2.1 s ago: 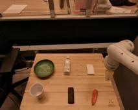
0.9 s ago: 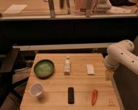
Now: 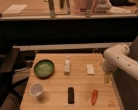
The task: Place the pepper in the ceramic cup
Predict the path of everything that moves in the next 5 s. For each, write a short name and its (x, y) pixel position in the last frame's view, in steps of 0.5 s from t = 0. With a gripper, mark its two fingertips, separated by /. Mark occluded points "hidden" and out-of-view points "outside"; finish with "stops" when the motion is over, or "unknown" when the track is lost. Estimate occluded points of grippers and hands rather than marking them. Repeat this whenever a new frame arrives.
robot's right gripper: (105, 82)/(100, 67) (103, 85)/(96, 70) (101, 89)/(93, 74) (100, 92)/(91, 78) (100, 94)/(90, 81) (101, 96)/(90, 83) (102, 98)/(90, 85) (102, 99)/(90, 86) (102, 99)/(91, 87) (102, 100)/(91, 87) (101, 98)/(92, 89)

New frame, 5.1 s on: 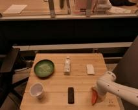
red chili pepper: (95, 97) (95, 98) (93, 95) (91, 91) (88, 89) (84, 87) (80, 86) (75, 87) (70, 87) (66, 87) (63, 87)
robot's right gripper: (100, 98)/(92, 89) (97, 94)/(96, 92) (96, 89)/(95, 89) (94, 86)/(93, 85) (91, 83)/(91, 82) (87, 81)/(86, 80) (82, 80)/(82, 80) (78, 80)/(78, 80) (74, 80)/(74, 80) (68, 80)/(67, 80) (65, 80)/(64, 79)

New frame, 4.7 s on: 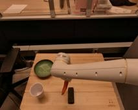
red chili pepper: (65, 87) (61, 87) (56, 87) (53, 86) (49, 86) (45, 86) (42, 87) (39, 88) (37, 89) (36, 89) (36, 89)
robot's right gripper: (67, 80)/(66, 80) (63, 80)/(62, 79) (58, 79)/(57, 79) (55, 78)/(54, 78) (51, 78)/(50, 78) (45, 78)/(44, 78) (43, 79)/(42, 79) (40, 81)/(39, 81) (38, 81)/(37, 81) (38, 82)/(36, 82) (39, 82)/(34, 82)

